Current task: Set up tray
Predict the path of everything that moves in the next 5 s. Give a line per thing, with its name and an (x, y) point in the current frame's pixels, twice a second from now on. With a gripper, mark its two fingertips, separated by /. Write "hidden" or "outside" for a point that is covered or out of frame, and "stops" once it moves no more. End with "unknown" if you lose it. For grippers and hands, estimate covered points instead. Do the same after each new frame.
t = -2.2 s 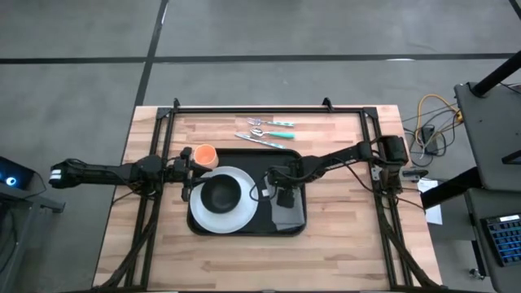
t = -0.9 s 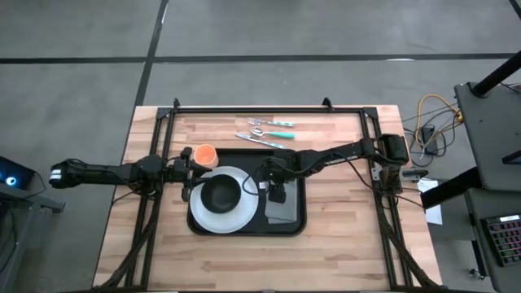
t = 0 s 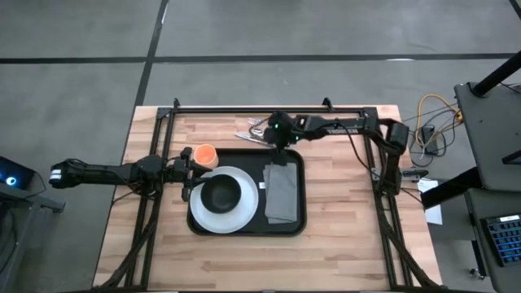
fork with patterned handle: (271, 123) (271, 123) (271, 123) (271, 123) (271, 123) (271, 120) (273, 122) (275, 124) (285, 124) (281, 138) (282, 157)
robot's right gripper: (267, 152)/(267, 142) (272, 134)/(274, 125) (276, 121)/(278, 112) (275, 122)/(277, 114) (276, 126)/(278, 119) (280, 121)/(280, 120) (280, 120)/(280, 119) (280, 127)/(280, 126) (292, 130)/(293, 129) (283, 143)/(285, 143) (283, 164)/(283, 164)

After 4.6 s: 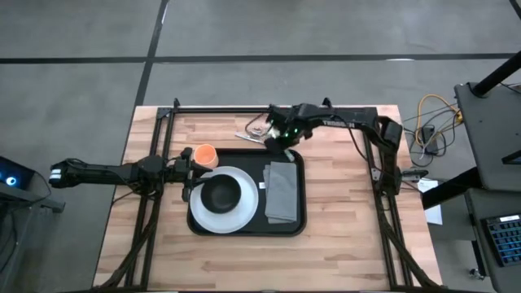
fork with patterned handle: (279, 142) (283, 161) (282, 179) (284, 197) (285, 199) (284, 197) (281, 194) stops
robot's right gripper: (282, 148)/(283, 147) (290, 164)/(290, 164) (281, 188)/(282, 188) (283, 201)/(284, 201) (281, 200)/(282, 200) (280, 200)/(283, 200) (278, 200)/(284, 200) (271, 189)/(277, 189) (270, 167)/(276, 165) (275, 150)/(280, 147) (273, 132)/(277, 127)

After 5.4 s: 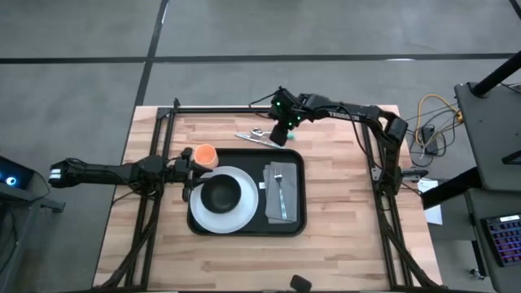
robot's right gripper: (273, 133)/(276, 127) (267, 145)/(269, 140) (266, 146)/(268, 140) (270, 145)/(272, 141) (270, 143)/(272, 137) (271, 145)/(273, 139) (273, 148)/(275, 142) (274, 147)/(275, 143) (274, 147)/(276, 141) (270, 139)/(272, 131) (273, 138)/(275, 131)

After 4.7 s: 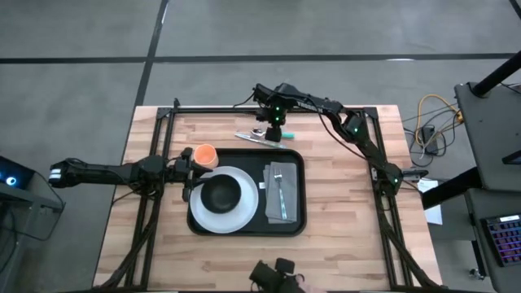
spoon with teal handle: (272, 133) (272, 133) (273, 133) (273, 132) (274, 132) (275, 132) (275, 131) (273, 137) (270, 145) (261, 162) (260, 175)
robot's right gripper: (272, 136)/(274, 129) (273, 140)/(275, 132) (274, 135)/(274, 134) (277, 131)/(277, 131) (275, 132)/(276, 130) (281, 136)/(283, 129) (285, 135)/(285, 134) (284, 132)/(285, 131) (277, 151)/(278, 150) (271, 172)/(272, 171) (264, 194)/(266, 193)

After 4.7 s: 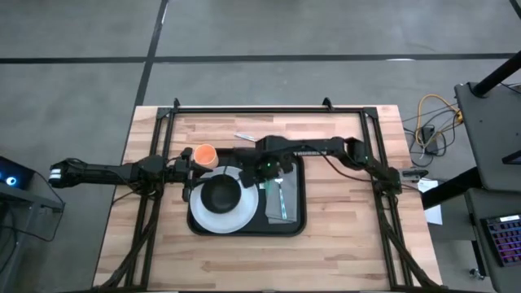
spoon with teal handle: (257, 168) (262, 180) (267, 192) (270, 196) stops
robot's right gripper: (264, 180)/(266, 180) (263, 201)/(265, 200) (270, 206)/(271, 206) (270, 205)/(272, 205) (273, 206)/(274, 206) (270, 206)/(277, 205) (270, 205)/(277, 205) (264, 191)/(270, 189) (262, 160)/(267, 158) (269, 141)/(274, 137) (269, 145)/(272, 140)

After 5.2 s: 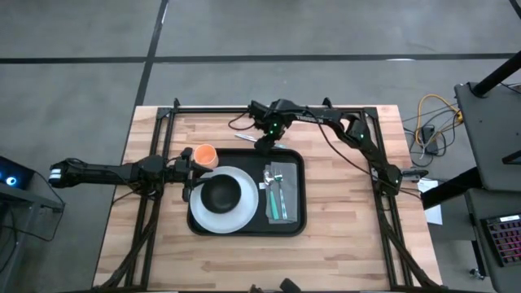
robot's right gripper: (268, 145)/(272, 141) (268, 148)/(272, 144) (266, 144)/(269, 140) (266, 141)/(270, 137) (269, 144)/(273, 140) (270, 145)/(273, 140) (270, 148)/(273, 143) (270, 147)/(272, 142) (280, 145)/(281, 140) (281, 148)/(281, 142) (283, 151)/(284, 146)

